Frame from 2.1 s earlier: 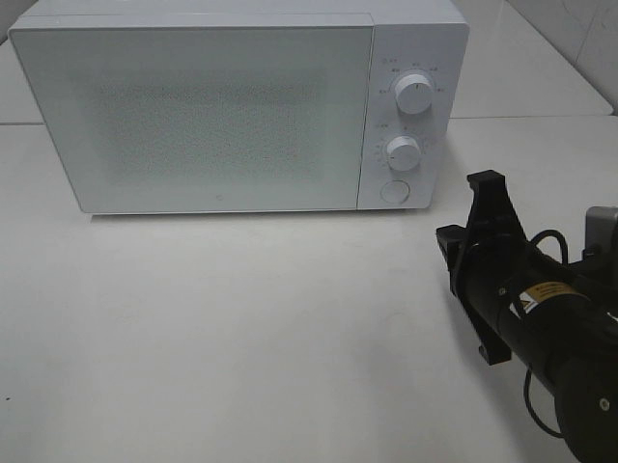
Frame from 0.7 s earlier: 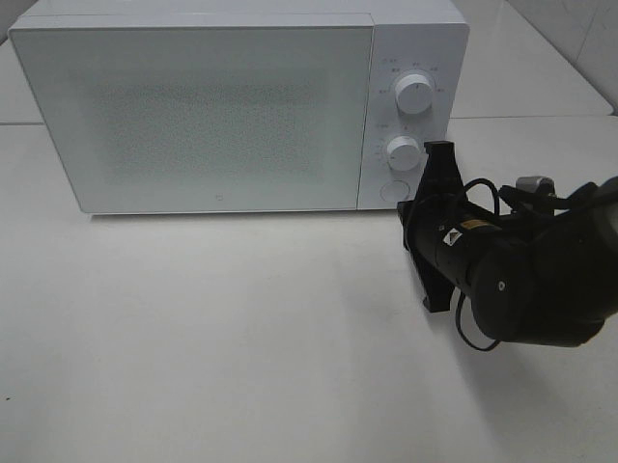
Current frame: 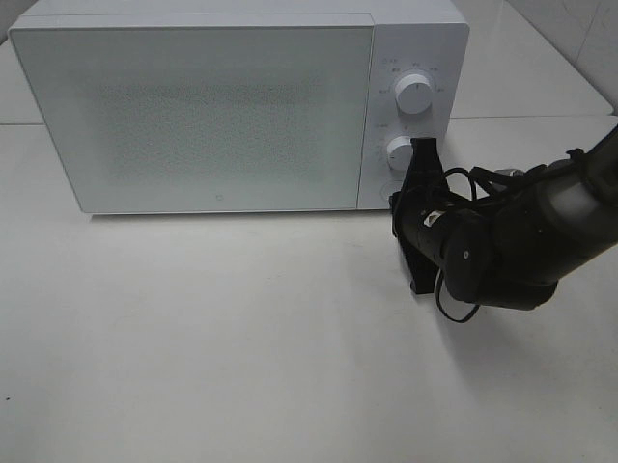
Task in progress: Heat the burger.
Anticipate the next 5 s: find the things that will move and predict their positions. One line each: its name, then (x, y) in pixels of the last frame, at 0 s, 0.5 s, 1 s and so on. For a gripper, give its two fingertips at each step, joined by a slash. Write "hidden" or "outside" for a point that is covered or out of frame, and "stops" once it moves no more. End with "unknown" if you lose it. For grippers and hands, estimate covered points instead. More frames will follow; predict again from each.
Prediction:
white microwave door: (205, 118) (205, 118) (205, 118) (199, 139) (159, 182) (119, 208) (103, 214) stops
right gripper: (391, 196)/(394, 204) (394, 183)/(397, 191) (391, 187)/(394, 194) (388, 186)/(391, 193) (387, 184)/(390, 191) (389, 183)/(392, 190) (392, 178)/(395, 186) (399, 203)/(403, 210) (397, 243)/(405, 249) (382, 253)/(412, 282) (423, 299)/(457, 318)

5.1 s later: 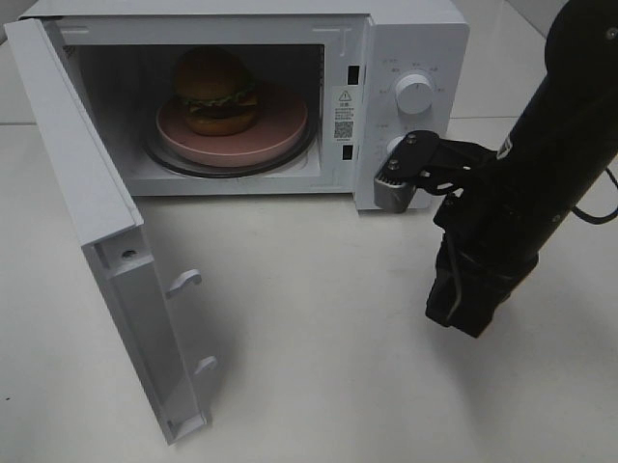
right gripper: (435, 311)/(468, 325) (418, 297)/(440, 287) (392, 260)/(418, 245) (364, 218)/(397, 201) (335, 197)/(365, 177) (306, 191)/(326, 166) (276, 184)/(288, 155) (267, 177)/(276, 149) (263, 169)/(271, 145) (259, 164)/(265, 146) (257, 165)/(257, 138)

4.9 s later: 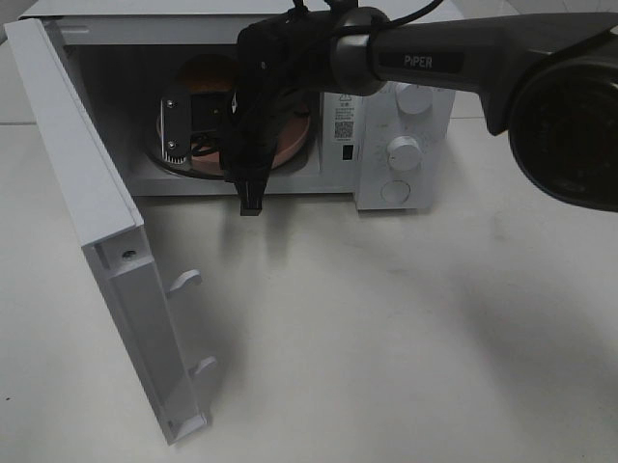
pink plate: (234, 131) (230, 143) (238, 145) (263, 160) (288, 176) (316, 192) (364, 214) (413, 236) (456, 255) hidden hidden
burger: (214, 98) (204, 112) (209, 121) (233, 135) (258, 150) (285, 164) (332, 181) (379, 197) (420, 211) hidden hidden
right gripper: (257, 164)/(261, 151) (261, 166)/(250, 107) (278, 169)/(266, 100) (306, 181)/(295, 115) (333, 193)/(325, 129) (364, 209)/(359, 145) (413, 256)/(422, 169) (462, 303)/(485, 193) (504, 344)/(540, 213) outside outside

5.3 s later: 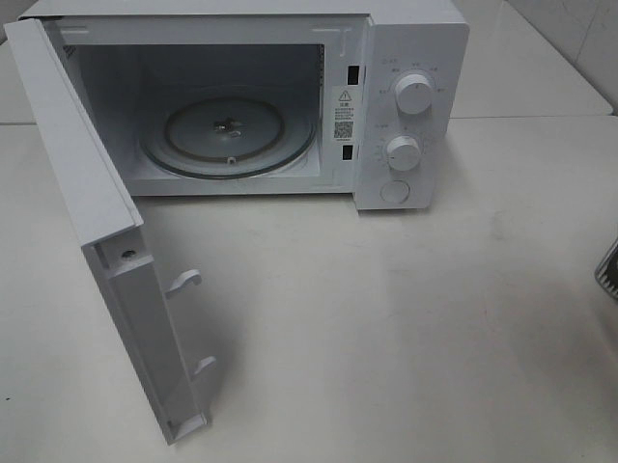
right gripper: outside (608, 338)/(616, 299) (608, 334)/(616, 299) (607, 328)/(616, 299) (599, 318)/(612, 294) (580, 306)/(597, 284) (554, 314)/(579, 280) (529, 311)/(570, 289) outside outside outside

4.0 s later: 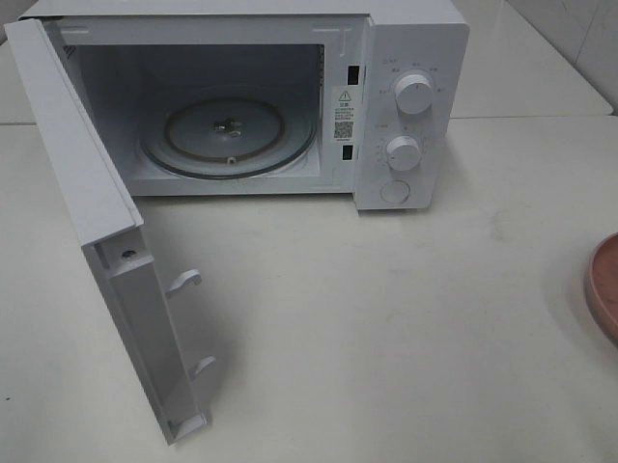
white microwave door: (103, 214) (103, 214) (103, 214) (103, 214) (103, 214) (103, 214) (103, 214) (103, 214) (103, 214) (103, 214) (119, 207)
left gripper: outside outside outside outside outside outside outside outside outside (0, 228)/(2, 235) (38, 207)/(41, 215)

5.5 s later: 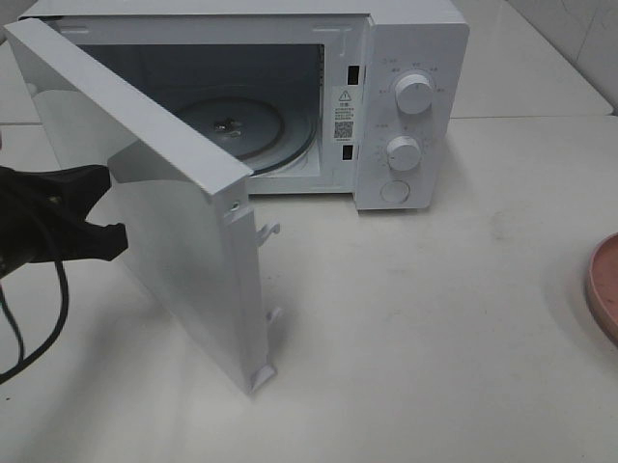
white microwave door: (146, 196) (188, 163) (201, 136) (204, 123) stops
left gripper: (102, 173)/(107, 180) (167, 145)/(173, 150) (201, 112)/(209, 115) (227, 104)/(235, 107) (255, 102)/(263, 105) (285, 154)/(295, 158) (315, 205)/(326, 211) (311, 228)/(322, 234) outside outside outside

